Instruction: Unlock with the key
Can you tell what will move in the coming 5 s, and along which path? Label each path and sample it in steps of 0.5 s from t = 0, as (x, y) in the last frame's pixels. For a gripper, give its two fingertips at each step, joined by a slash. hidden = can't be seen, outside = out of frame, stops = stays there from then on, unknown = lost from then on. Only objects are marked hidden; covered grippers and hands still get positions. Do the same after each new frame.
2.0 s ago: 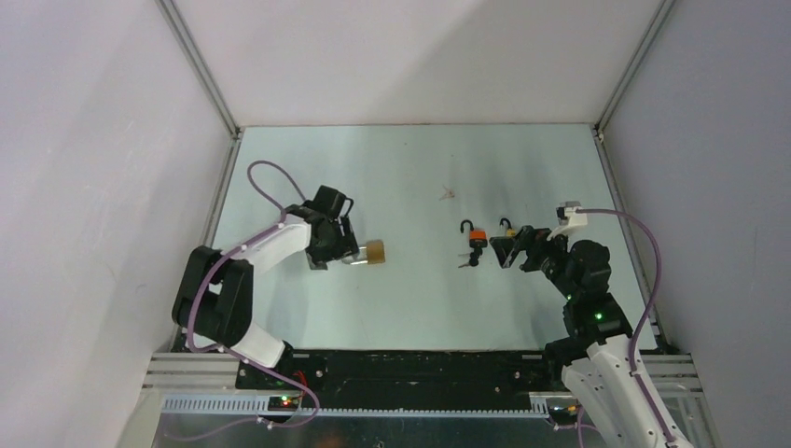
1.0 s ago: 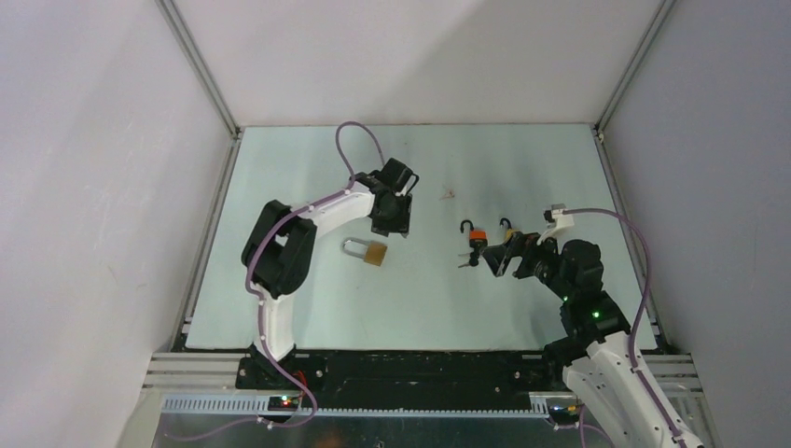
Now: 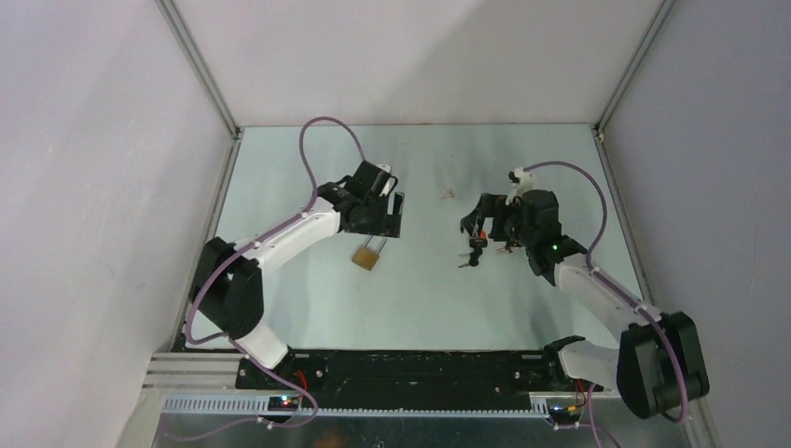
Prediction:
small silver keys: (447, 193) (447, 193) (447, 193) (447, 193) (447, 193) (447, 193) (447, 195) (435, 228) (430, 286) (428, 300) (427, 301)
robot's left gripper: (365, 230)/(396, 234) (353, 245)/(381, 255) (362, 257)/(380, 258) (362, 268)/(384, 261) (355, 266)/(386, 253) (328, 245)/(361, 234) (320, 250)/(354, 240) (331, 257)/(361, 243) (339, 256)/(366, 241) (336, 257)/(363, 242) (332, 259)/(361, 251)
robot's right gripper: (463, 220)/(491, 220) (456, 218)/(484, 218) (455, 216)/(484, 216) (451, 199)/(479, 199) (447, 193)/(463, 191) (449, 193)/(454, 192) (450, 195)/(450, 195) (439, 229)/(439, 229) (435, 287)/(435, 287) (432, 304)/(450, 296) (429, 302)/(444, 291)

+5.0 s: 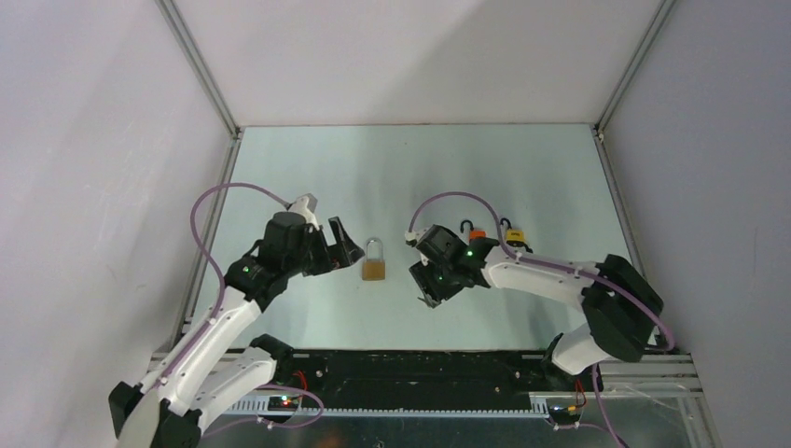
small silver keys: (426, 301) (428, 301) (428, 299) (428, 299) (427, 296) (420, 283) hidden hidden hidden hidden hidden
robot's left gripper: (332, 259)/(361, 252) (333, 263)/(362, 260) (336, 268)/(364, 261) (337, 271)/(365, 262) (342, 275)/(369, 266) (373, 269)/(399, 258) (398, 255)/(415, 246) (309, 267)/(333, 245) (247, 318)/(261, 287) (235, 314)/(243, 292) (235, 302)/(240, 291)
robot's right gripper: (429, 302)/(444, 292) (428, 304)/(439, 296) (438, 307)/(447, 299) (434, 304)/(442, 296) (434, 299)/(434, 299) (424, 280)/(424, 280) (417, 264)/(417, 264) (418, 275)/(435, 268) (439, 276)/(464, 268) (455, 271)/(480, 266) (460, 271)/(485, 265)

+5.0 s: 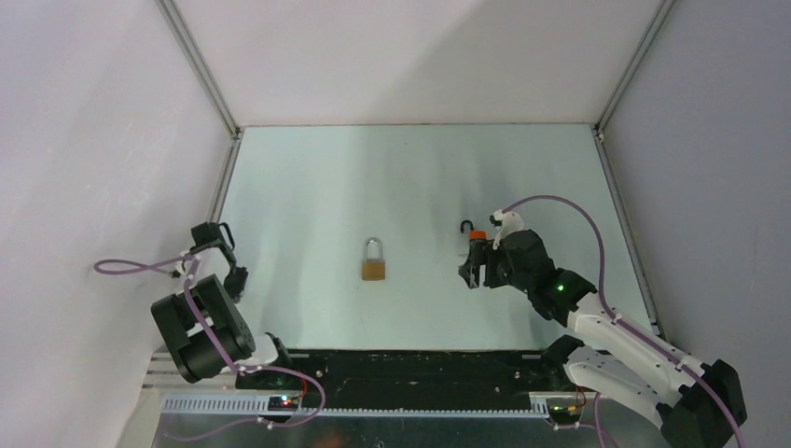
small silver keys: hidden hidden hidden hidden hidden (419, 293) (419, 293) hidden hidden hidden (410, 266)
robot's left gripper: (236, 301)/(239, 292) (263, 282)/(263, 282) (373, 231)/(373, 231) (424, 283)/(424, 283) (403, 302)/(422, 309) (345, 274)/(374, 271) (332, 280)/(359, 273) (332, 281)/(359, 275) (335, 280)/(362, 273) (354, 272)/(378, 263) (377, 250)/(395, 242)
robot's right gripper: (461, 270)/(486, 265) (463, 269)/(488, 264) (464, 267)/(489, 263) (466, 271)/(491, 268) (454, 287)/(478, 284) (427, 289)/(453, 288) (407, 291)/(426, 291) (409, 296)/(420, 295) (415, 291)/(415, 291) (420, 280)/(420, 280) (411, 262)/(411, 262)

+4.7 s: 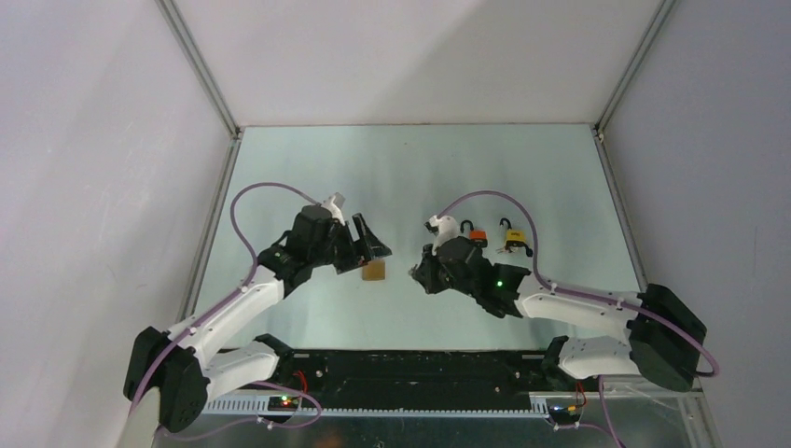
small silver keys: (413, 271) (408, 260) (404, 254) (405, 250) (408, 243) (406, 245) (406, 248) hidden hidden (409, 251) (393, 239)
robot's left gripper: (367, 260)/(389, 251) (383, 251)/(400, 242) (393, 245)/(408, 239) (388, 235)/(402, 236) (387, 240)/(403, 232) (394, 226)/(407, 223) (396, 225)/(410, 228) (400, 231)/(416, 236) (402, 233)/(417, 237) (410, 238)/(410, 238) (395, 225)/(395, 225)
robot's right gripper: (415, 273)/(415, 273) (409, 257)/(409, 257) (408, 254)/(408, 254) (409, 250)/(409, 250) (413, 242)/(413, 242) (409, 243)/(409, 243) (410, 250)/(410, 250) (407, 249)/(407, 249) (411, 248)/(411, 248) (411, 250)/(411, 250) (400, 251)/(422, 238)

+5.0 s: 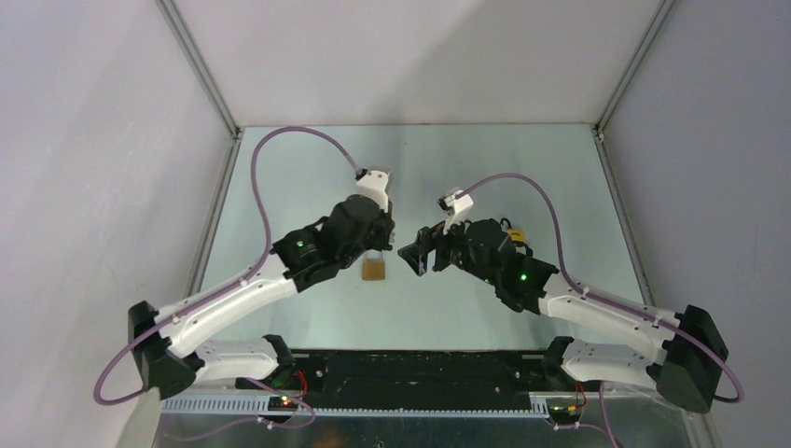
small silver keys: (392, 238) (406, 235) (424, 237) (440, 242) (440, 243) (442, 242) (435, 231) (431, 233) (431, 246) (430, 260) (430, 262)
robot's left gripper: (392, 222)/(392, 222) (388, 213)/(388, 213) (426, 224)/(426, 224) (440, 226)/(440, 226) (443, 228)/(443, 228) (444, 230)/(444, 230) (427, 186)/(441, 220) (346, 198)/(377, 191) (343, 261)/(375, 253) (357, 269)/(385, 265) (359, 265)/(383, 263)
robot's right gripper: (400, 250)/(424, 236) (421, 226)/(435, 213) (437, 229)/(437, 213) (442, 237)/(438, 225) (441, 237)/(438, 231) (440, 234)/(440, 234) (437, 231)/(437, 231) (436, 231)/(436, 231) (431, 248)/(431, 248) (431, 259)/(431, 259) (431, 260)/(431, 260)

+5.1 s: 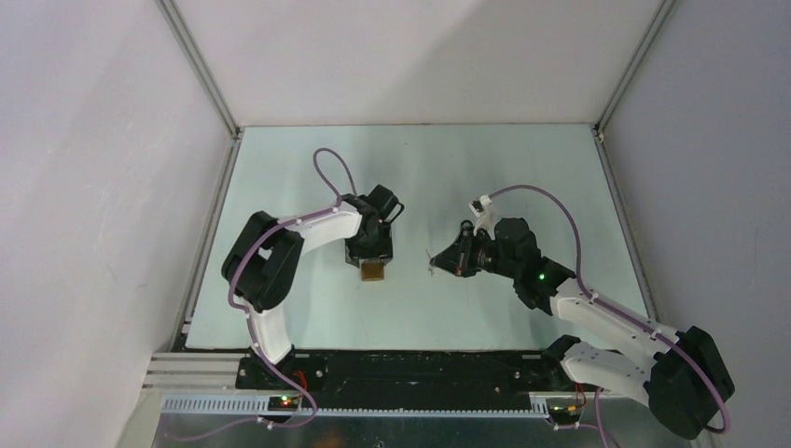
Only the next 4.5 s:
brass padlock: (372, 262) (373, 263) (375, 263) (378, 253) (381, 245) stops
small silver keys: (430, 262) (427, 263) (419, 273) (407, 274) (397, 276) (395, 275) (395, 273) stops
robot's left gripper: (360, 265)/(384, 263) (365, 266)/(384, 265) (368, 262)/(387, 256) (374, 252)/(392, 241) (375, 249)/(392, 238) stops
robot's right gripper: (431, 261)/(431, 261) (429, 263)/(429, 263) (417, 273)/(417, 273) (403, 277)/(403, 277) (397, 273)/(397, 273) (396, 273)/(396, 273) (396, 270)/(396, 270) (395, 270)/(395, 270) stops

